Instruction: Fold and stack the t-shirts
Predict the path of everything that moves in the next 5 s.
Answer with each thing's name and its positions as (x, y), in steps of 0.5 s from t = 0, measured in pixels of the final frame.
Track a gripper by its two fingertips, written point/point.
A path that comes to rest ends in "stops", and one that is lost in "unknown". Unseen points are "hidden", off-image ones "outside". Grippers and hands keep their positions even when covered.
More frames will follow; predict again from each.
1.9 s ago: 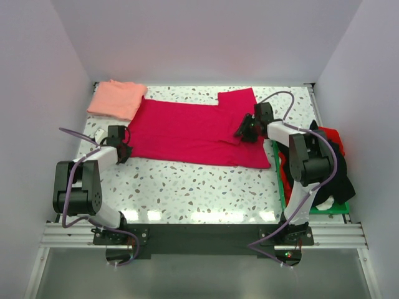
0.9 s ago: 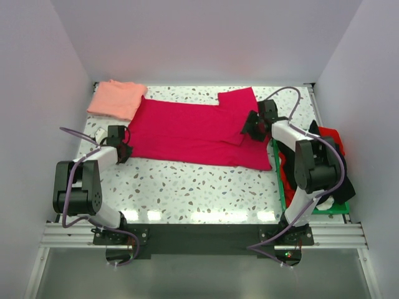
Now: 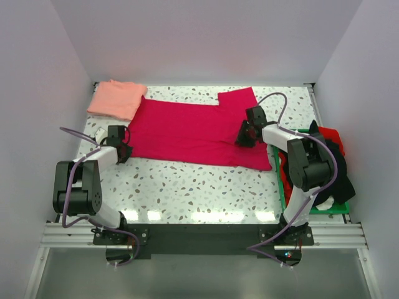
crimson t-shirt: (203, 131) (203, 131) (203, 131) (203, 131) (203, 131) (203, 131) (203, 131) (203, 131) (203, 131) (201, 134) (200, 149)
robot's left gripper: (128, 155)/(128, 155) (128, 155)/(128, 155) (128, 154)/(128, 154) (128, 154)/(128, 154) (126, 157)/(128, 154) (119, 162)/(125, 153) (120, 156)/(125, 148) (120, 155)/(125, 147) (123, 153)/(124, 150) (120, 158)/(120, 158) (111, 172)/(111, 171)
robot's right gripper: (236, 143)/(241, 144) (236, 133)/(236, 133) (228, 121)/(229, 122) (223, 117)/(232, 119) (240, 150)/(252, 154) (248, 161)/(262, 167) (257, 164)/(270, 172) (264, 159)/(276, 167) (266, 166)/(270, 168) (272, 162)/(272, 162) (277, 169)/(278, 169)

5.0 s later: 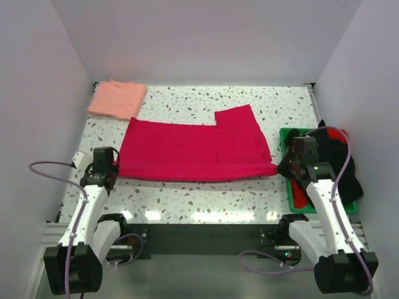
crimson t-shirt: (200, 149) (199, 161) (199, 161) (199, 161) (199, 161) (199, 161) (199, 161) (199, 161) (199, 160) stops
robot's left gripper: (110, 172)/(110, 172) (106, 183)/(111, 169) (115, 151)/(124, 141) (123, 126)/(130, 121) (126, 125)/(131, 122) (130, 126)/(134, 124) (130, 125)/(131, 124) (130, 125)/(130, 125) (130, 125)/(130, 125) (131, 123)/(131, 123) (131, 120)/(131, 120)
robot's right gripper: (277, 169)/(277, 169) (276, 170)/(286, 177) (259, 143)/(271, 149) (249, 109)/(260, 113) (246, 110)/(256, 114) (245, 111)/(255, 114) (242, 111)/(252, 114) (246, 112)/(256, 114) (245, 112)/(249, 113) (249, 110)/(249, 110) (255, 103)/(255, 103)

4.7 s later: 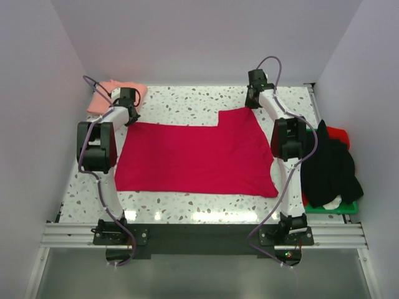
crimson t-shirt: (199, 157) (198, 158) (197, 159) (196, 165) stops
robot's left gripper: (130, 121)/(130, 121) (130, 121)/(130, 121) (124, 132)/(124, 132) (124, 139)/(124, 139) (122, 143)/(122, 143) (121, 151)/(121, 151) (120, 156)/(121, 155) (118, 152)/(124, 145) (135, 155)/(141, 149) stops
robot's right gripper: (252, 107)/(252, 107) (257, 101)/(257, 101) (263, 124)/(263, 124) (264, 145)/(264, 145) (264, 156)/(264, 156) (265, 161)/(265, 161) (264, 167)/(265, 167) (258, 161)/(268, 165) (240, 153)/(249, 155) (232, 153)/(242, 154) (235, 154)/(235, 154)

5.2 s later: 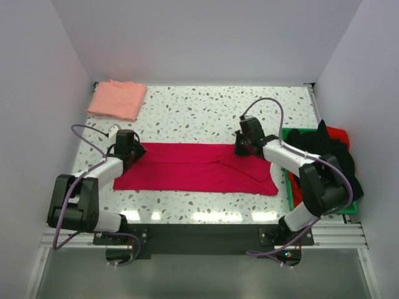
crimson t-shirt: (196, 168) (196, 168) (196, 168) (196, 168) (196, 168) (197, 161) (203, 156) (208, 157) (208, 157) (211, 154) (214, 151)
robot's left gripper: (138, 154)/(143, 149) (138, 154)/(144, 149) (139, 156)/(144, 151) (139, 156)/(144, 151) (147, 159)/(151, 156) (157, 164)/(160, 162) (178, 170)/(181, 169) (191, 173)/(198, 171) (181, 179)/(183, 178) (188, 190)/(189, 190) (201, 189)/(204, 188)
robot's right gripper: (234, 152)/(234, 152) (229, 162)/(229, 162) (224, 174)/(224, 174) (220, 172)/(227, 172) (242, 165)/(249, 166) (242, 153)/(249, 155) (224, 112)/(231, 113) (216, 107)/(228, 106) (221, 114)/(231, 114) (222, 123)/(227, 123) (217, 114)/(225, 114)

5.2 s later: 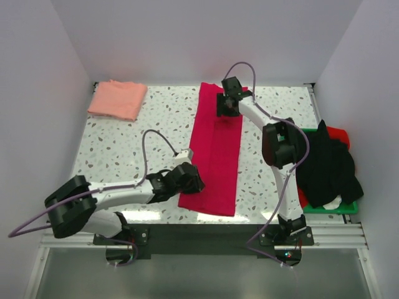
crimson t-shirt: (214, 151) (214, 151) (214, 151) (214, 151) (216, 155) (216, 155) (216, 153) (216, 151) (217, 143) (217, 134) (217, 129)
robot's left gripper: (198, 186)/(204, 185) (184, 190)/(191, 190) (175, 200)/(185, 199) (180, 201)/(184, 201) (188, 209)/(188, 209) (188, 211)/(189, 211) (188, 210)/(188, 210) (189, 207)/(190, 207) (197, 178)/(197, 178) (199, 144)/(200, 144) (194, 134)/(194, 134)
robot's right gripper: (220, 115)/(230, 115) (220, 165)/(230, 165) (235, 194)/(244, 197) (237, 210)/(244, 212) (238, 212)/(247, 213) (240, 218)/(248, 220) (236, 219)/(242, 221) (238, 215)/(238, 215) (233, 185)/(233, 185) (234, 150)/(235, 150) (236, 139)/(237, 139)

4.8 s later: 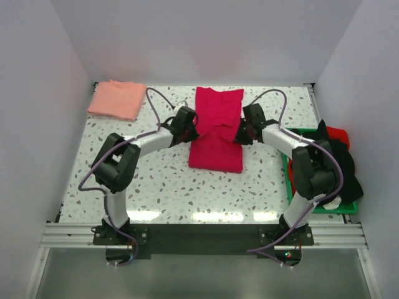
crimson t-shirt: (218, 130) (217, 128) (217, 127) (217, 127) (216, 129) (214, 139) (211, 156) (211, 157) (210, 155) stops
robot's left gripper: (196, 136)/(197, 136) (197, 127)/(197, 127) (189, 123)/(198, 119) (195, 122)/(199, 121) (199, 138)/(200, 137) (196, 151)/(197, 151) (189, 170)/(190, 170) (194, 151)/(195, 151) (190, 150)/(191, 150) (184, 146)/(187, 144) (170, 164)/(177, 162)
robot's right gripper: (235, 141)/(235, 141) (238, 135)/(238, 135) (238, 125)/(244, 129) (230, 125)/(238, 129) (229, 132)/(238, 135) (226, 145)/(235, 146) (224, 166)/(234, 166) (225, 153)/(232, 153) (229, 152)/(234, 152) (227, 148)/(233, 149) (234, 175)/(241, 177)

